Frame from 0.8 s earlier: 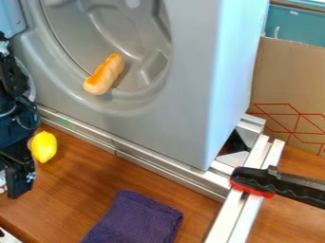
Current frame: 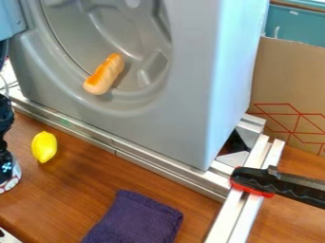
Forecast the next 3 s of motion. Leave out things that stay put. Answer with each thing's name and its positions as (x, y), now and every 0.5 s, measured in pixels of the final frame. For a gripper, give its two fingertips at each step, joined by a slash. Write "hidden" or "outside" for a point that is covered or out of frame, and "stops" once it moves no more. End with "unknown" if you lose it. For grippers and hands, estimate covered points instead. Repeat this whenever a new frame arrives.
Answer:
small metal pot with patterned sides: (1, 172) (1, 172) (1, 172) (3, 173) (24, 176) (55, 190) (74, 199)
black robot gripper: (1, 182)/(0, 165) (0, 174)/(0, 159) (0, 172)/(0, 157) (0, 174)/(0, 159) (19, 183)/(0, 167) (52, 198)/(29, 183) (72, 208)/(46, 192)

